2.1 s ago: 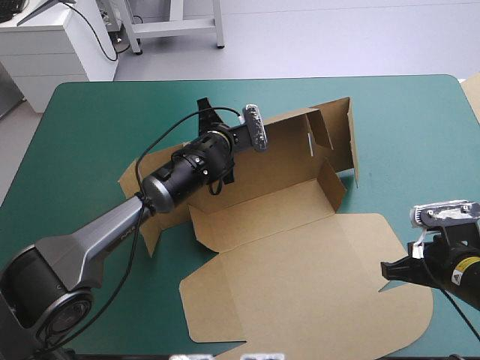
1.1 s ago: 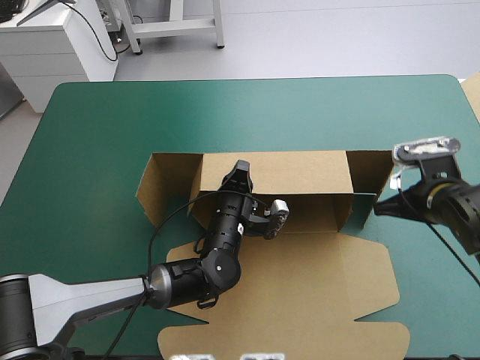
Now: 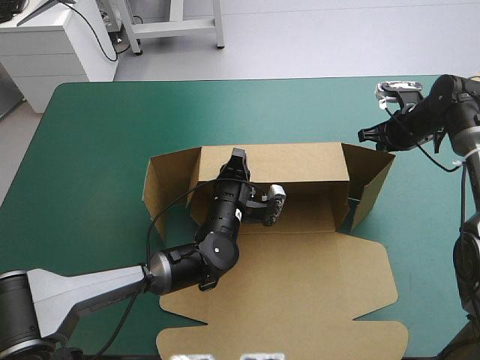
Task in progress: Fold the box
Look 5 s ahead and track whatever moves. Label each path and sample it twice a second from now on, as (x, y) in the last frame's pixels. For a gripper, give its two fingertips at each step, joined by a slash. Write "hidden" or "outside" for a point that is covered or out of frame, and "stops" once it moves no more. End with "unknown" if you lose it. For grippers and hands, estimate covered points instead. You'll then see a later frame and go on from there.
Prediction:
brown cardboard box: (276, 250) (275, 251) (273, 251) (271, 251) (271, 251) (270, 251) (269, 251) (272, 245) (273, 240) (273, 235) (272, 231)
left gripper: (239, 151)/(239, 157) (239, 151)/(239, 157) (239, 151)/(239, 157) (239, 150)/(239, 156) (239, 150)/(239, 156) (238, 150)/(237, 156) (232, 148)/(231, 154) (240, 149)/(238, 158) (223, 148)/(220, 156) (192, 144)/(189, 151) (161, 141)/(158, 147)
right gripper: (377, 147)/(383, 148) (370, 172)/(376, 173) (363, 197)/(369, 197) (350, 203)/(353, 208) (329, 210)/(332, 216) (317, 208)/(324, 212) (319, 205)/(343, 196) (318, 192)/(338, 185) (318, 181)/(334, 177) (320, 172)/(331, 170) (322, 163)/(329, 162)

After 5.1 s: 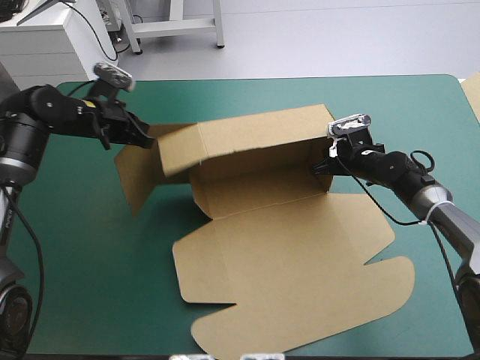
brown cardboard box: (272, 229) (280, 230) (279, 225) (280, 218) (271, 228) (281, 247) (283, 243) (286, 238) (287, 237) (287, 236) (293, 222)
left gripper: (152, 139)/(149, 146) (94, 128)/(93, 135) (95, 159)/(95, 165) (101, 164)/(102, 170) (101, 165)/(102, 171) (102, 164)/(103, 170) (104, 166)/(105, 172) stops
right gripper: (323, 160)/(329, 160) (322, 159)/(328, 158) (327, 148)/(333, 147) (341, 137)/(348, 137) (341, 153)/(347, 153) (345, 174)/(353, 173) (336, 163)/(345, 161) (326, 151)/(338, 149) (326, 163)/(355, 159) (327, 173)/(340, 169) (341, 147)/(348, 145)

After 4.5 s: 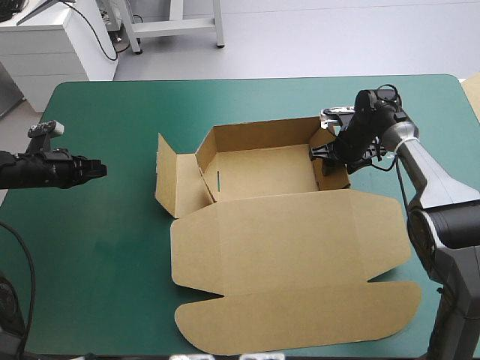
brown cardboard box: (287, 237) (293, 226) (283, 195) (272, 190) (287, 184) (297, 184) (297, 183) (295, 181) (293, 195) (292, 180) (283, 153)
left gripper: (106, 167)/(107, 173) (107, 168)/(108, 174) (112, 163)/(113, 169) (143, 155)/(144, 161) (186, 139)/(187, 145) (204, 128)/(205, 134) (208, 130)/(209, 136) (210, 128)/(211, 135) (209, 130)/(210, 136) (226, 125)/(227, 132) (211, 98)/(213, 105)
right gripper: (325, 175)/(339, 171) (338, 151)/(346, 149) (356, 120)/(363, 118) (351, 118)/(358, 116) (353, 116)/(360, 115) (354, 117)/(361, 116) (353, 116)/(360, 115) (353, 116)/(359, 114) (328, 114)/(335, 112) (324, 95)/(331, 93) (331, 87)/(337, 86)

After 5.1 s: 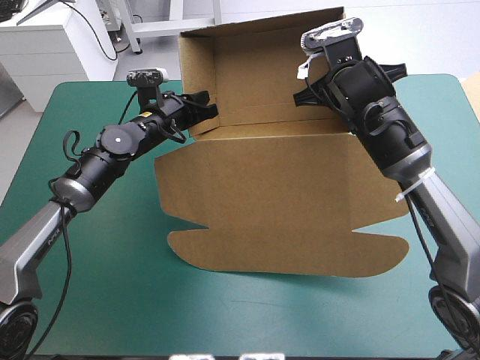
brown cardboard box: (281, 148) (267, 190) (258, 222) (257, 238) (257, 251) (258, 252) (258, 252) (258, 252) (258, 252) (281, 241) (355, 204)
left gripper: (209, 94)/(211, 101) (198, 122)/(204, 126) (193, 146)/(201, 149) (197, 164)/(207, 168) (198, 172)/(212, 177) (191, 146)/(212, 149) (172, 151)/(198, 151) (151, 180)/(176, 180) (131, 249)/(145, 255) (121, 279)/(127, 284) (113, 283)/(118, 287)
right gripper: (331, 86)/(338, 85) (328, 127)/(335, 127) (324, 157)/(334, 156) (318, 170)/(334, 168) (312, 174)/(337, 171) (305, 146)/(347, 145) (310, 154)/(351, 155) (314, 169)/(353, 171) (313, 182)/(345, 183) (342, 178)/(361, 178) (433, 144)/(443, 145)

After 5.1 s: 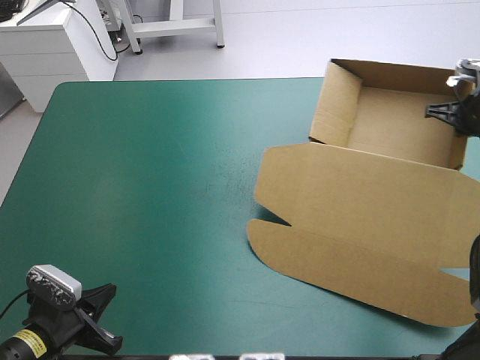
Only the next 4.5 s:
brown cardboard box: (377, 193) (401, 210) (405, 212) stops
left gripper: (110, 284)/(115, 288) (104, 278)/(110, 282) (105, 275)/(111, 279) (108, 273)/(113, 276) (107, 271)/(113, 274) (100, 272)/(106, 276) (96, 277)/(103, 281) stops
right gripper: (459, 133)/(467, 135) (477, 156)/(478, 158) (447, 169)/(467, 168) (409, 179)/(451, 175) (386, 195)/(433, 188) (410, 228)/(417, 225) (417, 258)/(424, 256) (412, 271)/(418, 269) stops

